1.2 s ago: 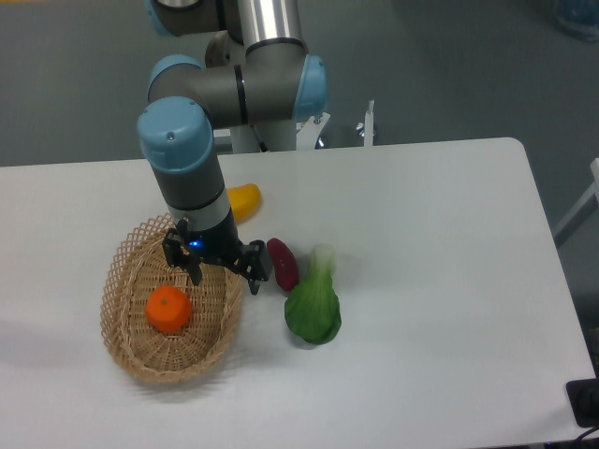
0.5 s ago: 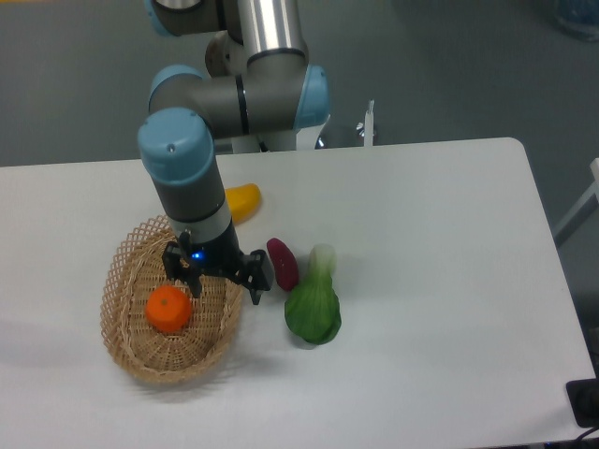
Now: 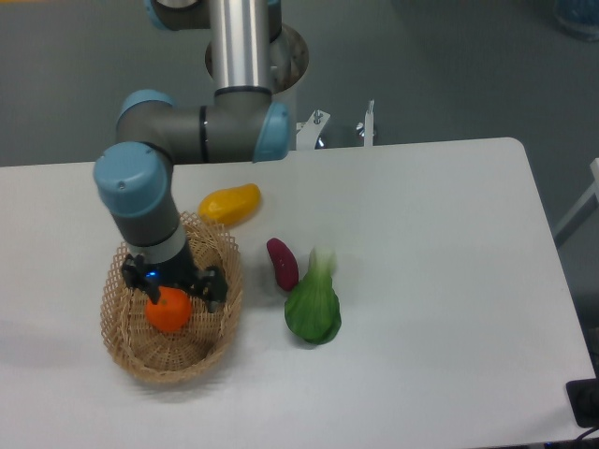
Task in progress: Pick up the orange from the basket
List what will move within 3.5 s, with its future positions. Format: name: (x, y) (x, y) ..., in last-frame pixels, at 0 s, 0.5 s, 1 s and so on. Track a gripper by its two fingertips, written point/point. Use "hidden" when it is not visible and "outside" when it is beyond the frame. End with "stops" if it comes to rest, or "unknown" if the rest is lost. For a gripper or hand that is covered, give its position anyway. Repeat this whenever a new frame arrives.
orange: (168, 309) (168, 309) (168, 309) (168, 310) (168, 312) (220, 302) (319, 278) (392, 255)
gripper: (212, 307)/(160, 300) (186, 306)/(140, 291) (188, 312)/(144, 297) (187, 315)/(149, 302) (183, 315)/(153, 305) (199, 313)/(167, 304) (335, 282)/(299, 274) (432, 252)/(395, 242)

